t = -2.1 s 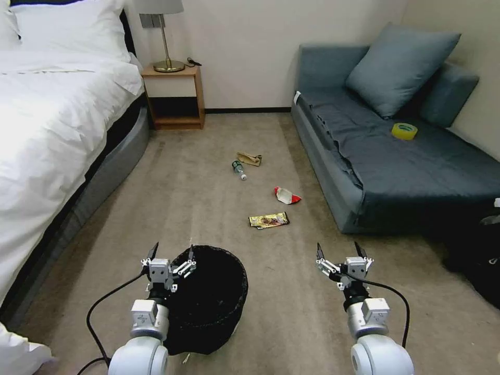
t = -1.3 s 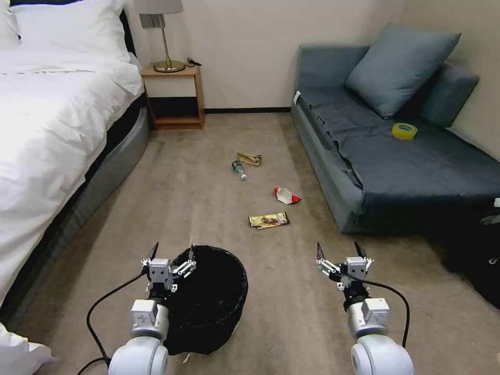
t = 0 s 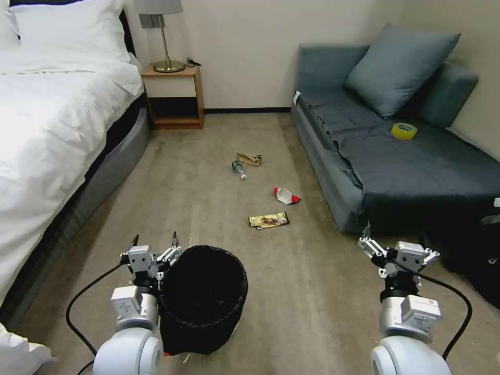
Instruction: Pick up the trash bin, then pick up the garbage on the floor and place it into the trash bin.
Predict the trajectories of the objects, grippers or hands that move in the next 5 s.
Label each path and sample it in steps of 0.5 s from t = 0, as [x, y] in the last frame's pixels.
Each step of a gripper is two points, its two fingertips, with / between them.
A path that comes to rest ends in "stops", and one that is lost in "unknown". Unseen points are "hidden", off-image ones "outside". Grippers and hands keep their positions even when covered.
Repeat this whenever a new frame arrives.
black trash bin: [203, 299] [203, 299] [203, 299] [203, 299] [203, 299] [195, 290] [187, 281] [176, 276] [167, 275] [160, 273] [156, 271]
gold snack wrapper: [269, 220] [269, 220] [269, 220] [269, 220] [269, 220] [269, 220] [269, 220] [269, 220] [268, 221] [269, 231] [271, 254]
red and white wrapper: [287, 196] [287, 196] [287, 196] [287, 196] [287, 196] [287, 196] [287, 196] [287, 196] [286, 197] [288, 205] [291, 222]
clear plastic bottle with green label: [239, 170] [239, 170] [239, 170] [239, 170] [239, 170] [239, 170] [239, 170] [239, 170] [239, 170] [238, 176] [237, 190]
robot's left gripper: [138, 240]/[176, 236] [137, 254]/[175, 247] [135, 276]/[172, 267] [149, 292]/[183, 282] [158, 297]/[183, 288] [167, 294]/[175, 291] [162, 282]/[163, 282] [133, 266]/[134, 266] [126, 268]/[127, 267] [118, 265]/[119, 265] [113, 265]/[114, 265]
robot's right gripper: [419, 232]/[370, 223] [424, 230]/[374, 222] [424, 228]/[374, 220] [424, 228]/[374, 220] [424, 229]/[375, 220] [425, 230]/[375, 221] [424, 228]/[375, 218] [418, 221]/[370, 212] [398, 218]/[352, 214] [391, 217]/[345, 214] [389, 218]/[344, 215]

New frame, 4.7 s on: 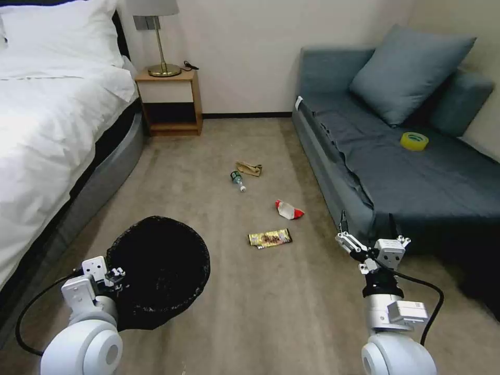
black trash bin: [157, 272] [155, 271] [154, 270] [152, 270] [150, 271] [148, 274] [146, 277] [143, 281] [139, 284] stops
gold snack wrapper: [270, 238] [271, 264] [274, 288] [275, 302] stops
red and white wrapper: [289, 210] [292, 230] [295, 249] [298, 259] stops
clear plastic bottle with green label: [238, 180] [237, 196] [236, 210] [235, 217] stops
robot's left gripper: [113, 265]/[114, 265] [113, 265]/[114, 264] [111, 265]/[112, 264] [110, 264]/[111, 264] [110, 266]/[111, 266] [108, 268]/[109, 268] [104, 272]/[105, 272] [102, 278]/[103, 277] [94, 280]/[95, 280] stops
robot's right gripper: [389, 217]/[344, 215] [389, 218]/[344, 215] [385, 217]/[340, 215] [375, 212]/[332, 213] [351, 208]/[313, 216] [331, 223]/[300, 233] [294, 262]/[280, 288] [289, 267]/[279, 292] [296, 281]/[288, 306] stops

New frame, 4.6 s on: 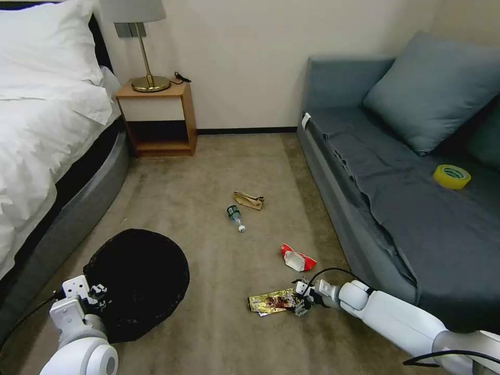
black trash bin: [136, 285] [136, 284] [136, 283] [138, 282] [140, 281] [148, 280] [156, 277] [159, 276] [159, 275] [154, 273] [149, 273]
gold snack wrapper: [275, 302] [276, 300] [277, 298] [279, 294] [266, 261] [207, 243] [169, 258] [163, 276] [161, 286] [156, 286] [152, 284]
robot's left gripper: [92, 282]/[93, 282] [91, 282]/[92, 281] [92, 279]/[93, 279] [94, 278]/[95, 278] [95, 277]/[96, 277] [104, 276]/[105, 276] [114, 274]/[115, 273] [120, 272]/[121, 272] [118, 272]/[119, 271] [112, 269]/[113, 269] [107, 269]/[108, 269]
robot's right gripper: [295, 283]/[288, 307] [294, 283]/[288, 308] [293, 289]/[289, 306] [295, 292]/[294, 296] [287, 284]/[287, 285] [213, 240]/[213, 240] [187, 261]/[187, 262] [183, 249]/[174, 262] [279, 170]/[249, 188] [383, 186]/[335, 191] [371, 208]/[325, 211]

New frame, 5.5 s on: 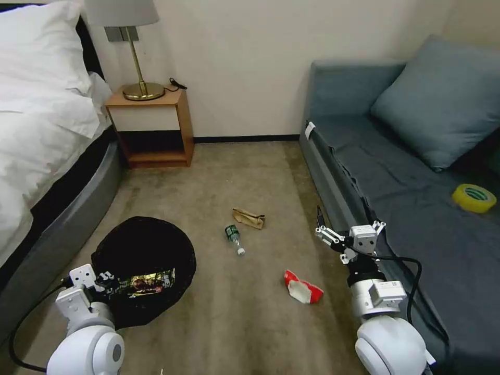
black trash bin: [144, 272] [136, 271] [134, 273] [132, 276] [130, 277] [129, 277] [130, 276] [133, 275] [144, 275] stops
gold snack wrapper: [147, 283] [141, 282] [140, 284] [138, 287] [136, 288] [135, 288] [136, 287] [138, 286] [148, 287] stops
red and white wrapper: [302, 288] [304, 295] [304, 295] [304, 295] [304, 295] [303, 295] [300, 294] [291, 275] [230, 244] [183, 244] [166, 262]
robot's left gripper: [100, 269]/[101, 269] [92, 269]/[93, 269] [91, 272]/[92, 272] [90, 276]/[91, 275] [85, 276]/[86, 276] [85, 276]/[86, 276] [87, 275]/[88, 275] [89, 274]/[90, 274] [103, 274]/[104, 273] [111, 273]/[112, 273] [111, 271]/[112, 271]
robot's right gripper: [364, 205]/[320, 209] [341, 213]/[305, 222] [317, 266]/[294, 281] [315, 281]/[295, 298] [319, 279]/[300, 296] [318, 285]/[302, 299] [308, 295]/[303, 300] [301, 289]/[301, 289] [236, 231]/[236, 231] [157, 267]/[157, 267] [167, 260]/[155, 272]

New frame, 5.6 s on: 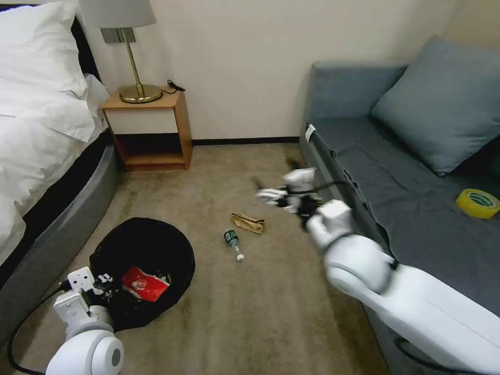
black trash bin: [142, 273] [133, 273] [129, 271] [128, 270] [127, 270] [125, 273] [127, 272] [124, 273] [121, 274] stops
gold snack wrapper: [145, 287] [137, 285] [134, 283] [133, 281] [133, 281] [130, 284] [132, 282] [130, 284] [128, 284] stops
red and white wrapper: [145, 284] [137, 283] [134, 280] [133, 280] [133, 280] [130, 282] [132, 280] [130, 281] [128, 282] stops
clear plastic bottle with green label: [234, 243] [234, 243] [234, 244] [232, 259] [232, 285] [233, 305] stops
robot's left gripper: [99, 271]/[100, 271] [88, 271]/[89, 271] [84, 270]/[85, 270] [83, 269]/[84, 269] [83, 269]/[84, 269] [80, 273]/[81, 272] [81, 271]/[82, 271] [79, 273]/[80, 272] [76, 274]/[77, 273] [72, 276]/[73, 275] [72, 276]/[73, 276]
robot's right gripper: [294, 160]/[259, 177] [369, 197]/[323, 204] [345, 217]/[301, 222] [341, 214]/[298, 222] [340, 214]/[297, 222] [283, 239]/[250, 247] [260, 238]/[229, 251] [243, 267]/[218, 283] [241, 284]/[219, 303] [240, 286]/[219, 306] [241, 293]/[224, 310]

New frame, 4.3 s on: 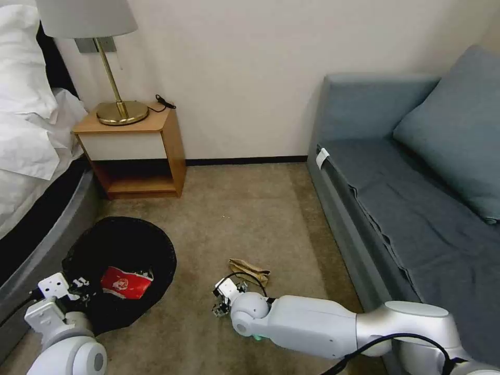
black trash bin: [120, 275] [118, 276] [118, 276] [119, 276] [122, 276] [128, 274] [132, 273] [137, 272] [131, 273] [126, 273] [126, 274]
red and white wrapper: [126, 283] [125, 283] [125, 283] [126, 283] [129, 284] [134, 283] [138, 282] [141, 281] [136, 283] [132, 285] [132, 285]
clear plastic bottle with green label: [232, 305] [232, 305] [232, 304] [232, 302] [235, 246] [182, 227] [143, 243] [139, 257] [137, 264] [134, 270] [134, 272]
robot's left gripper: [73, 275]/[74, 275] [72, 276]/[73, 275] [72, 276]/[74, 276] [73, 276]/[74, 275] [77, 276]/[78, 276] [84, 274]/[85, 273] [91, 271]/[92, 270] [92, 271]/[93, 270] [88, 270]/[89, 270] [81, 274]/[82, 273] [81, 274]/[82, 274]
robot's right gripper: [238, 286]/[217, 306] [241, 286]/[221, 305] [238, 297]/[228, 308] [233, 298]/[230, 301] [255, 244]/[252, 247] [182, 218]/[177, 221] [148, 263]/[144, 267] [151, 256]/[138, 268] [152, 239]/[121, 268] [178, 170]/[142, 193] [234, 200]/[215, 223]

